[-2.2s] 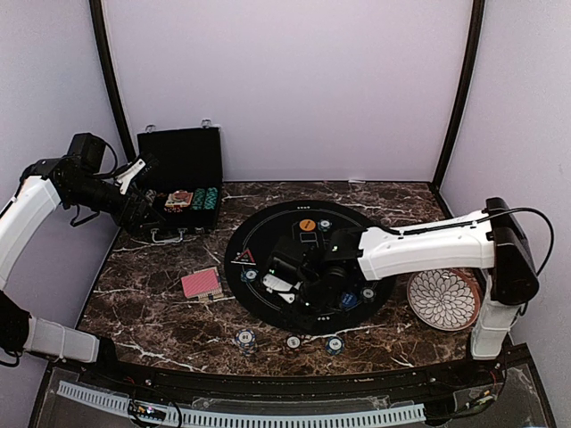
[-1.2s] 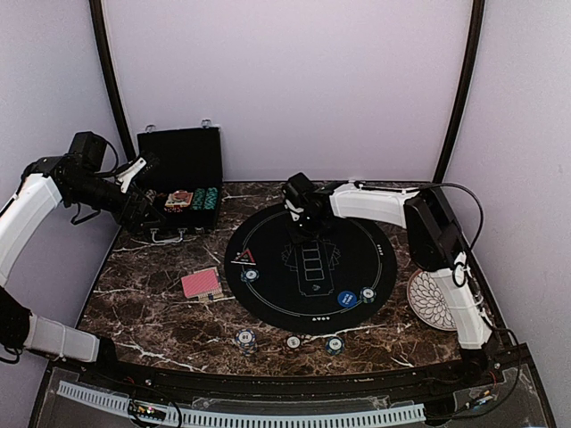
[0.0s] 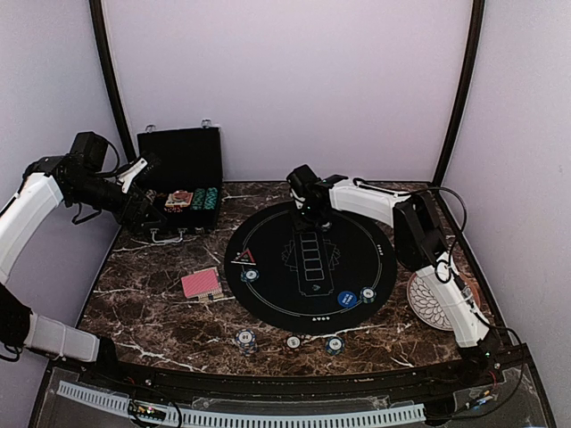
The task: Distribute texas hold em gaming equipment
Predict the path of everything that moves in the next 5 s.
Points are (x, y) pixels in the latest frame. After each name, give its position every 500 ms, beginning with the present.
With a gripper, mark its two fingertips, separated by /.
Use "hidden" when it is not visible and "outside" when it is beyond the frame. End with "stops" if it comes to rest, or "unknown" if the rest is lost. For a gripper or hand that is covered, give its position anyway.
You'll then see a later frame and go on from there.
right gripper: (297, 227)/(310, 229) (291, 220)/(317, 223) (290, 299)/(313, 307) (288, 353)/(311, 359) (283, 356)/(307, 360) (283, 354)/(304, 358) (284, 352)/(302, 356) (284, 351)/(300, 354) (279, 333)/(294, 337) (267, 302)/(282, 309) (247, 291)/(261, 297)

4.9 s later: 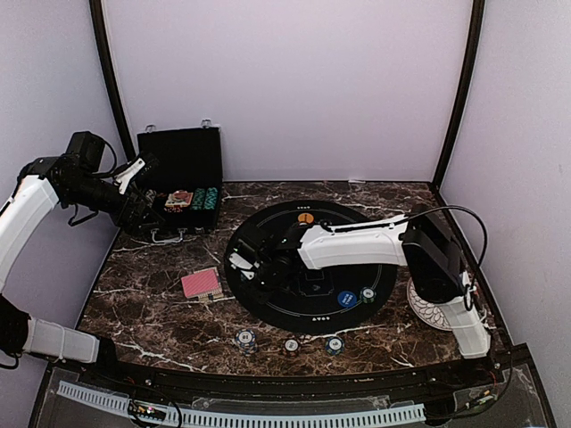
right gripper: (248, 291)/(262, 297) (237, 290)/(251, 295) (237, 290)/(251, 295) (245, 294)/(264, 303) (271, 326)/(292, 334) (279, 353)/(302, 359) (280, 352)/(301, 358) (281, 351)/(299, 356) (286, 340)/(302, 344) (309, 316)/(323, 322) (324, 313)/(338, 319)

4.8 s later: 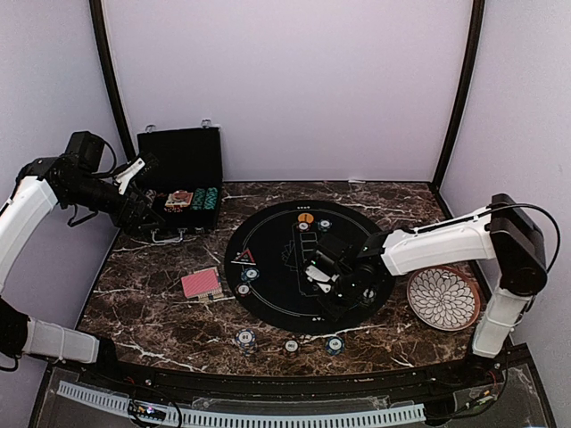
right gripper: (324, 312)/(337, 318) (324, 313)/(338, 320) (302, 309)/(319, 317) (261, 301)/(282, 310) (237, 321)/(258, 331) (235, 337)/(257, 344) (234, 342)/(258, 348) stops

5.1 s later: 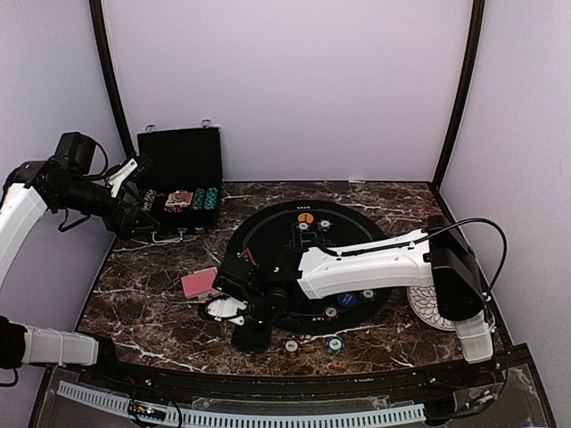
right gripper: (235, 344)/(254, 350) (236, 342)/(253, 348) (236, 337)/(254, 342) (246, 306)/(262, 312) (292, 246)/(306, 251) (307, 238)/(320, 240) (305, 233)/(318, 235) (326, 214)/(339, 216) (336, 222)/(349, 224) stops

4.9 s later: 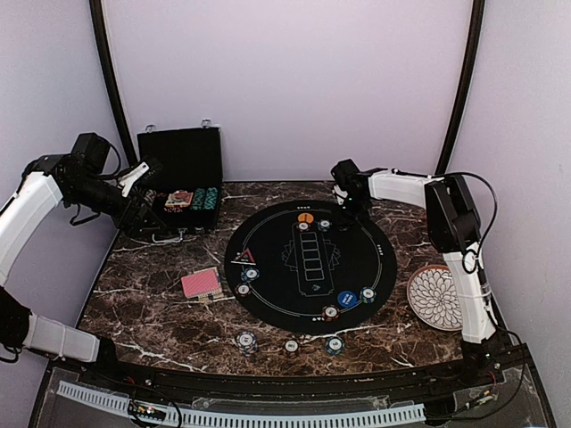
left gripper: (168, 227)/(153, 238) (170, 227)/(154, 238) (174, 223)/(158, 233) (177, 209)/(160, 219) (174, 194)/(158, 204) (175, 200)/(158, 211) (173, 196)/(156, 208) (177, 210)/(161, 220) (175, 221)/(158, 232) (173, 229)/(156, 240) (170, 228)/(152, 240)
right gripper: (336, 223)/(350, 225) (336, 218)/(354, 219) (337, 204)/(357, 206) (328, 202)/(349, 205) (316, 215)/(338, 220) (283, 256)/(304, 263) (270, 279)/(291, 289) (258, 291)/(278, 302) (244, 322)/(267, 331) (234, 344)/(257, 352) (229, 346)/(252, 354)

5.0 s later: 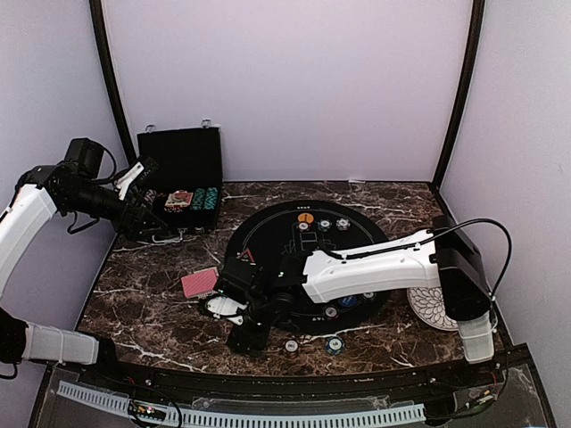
right gripper: (229, 347)/(252, 355) (220, 340)/(244, 349) (224, 342)/(247, 350) (227, 345)/(250, 351) (231, 346)/(253, 353) (229, 345)/(252, 352) (231, 344)/(252, 351) (234, 342)/(252, 349) (236, 330)/(253, 336) (242, 280)/(258, 285) (249, 258)/(263, 264)

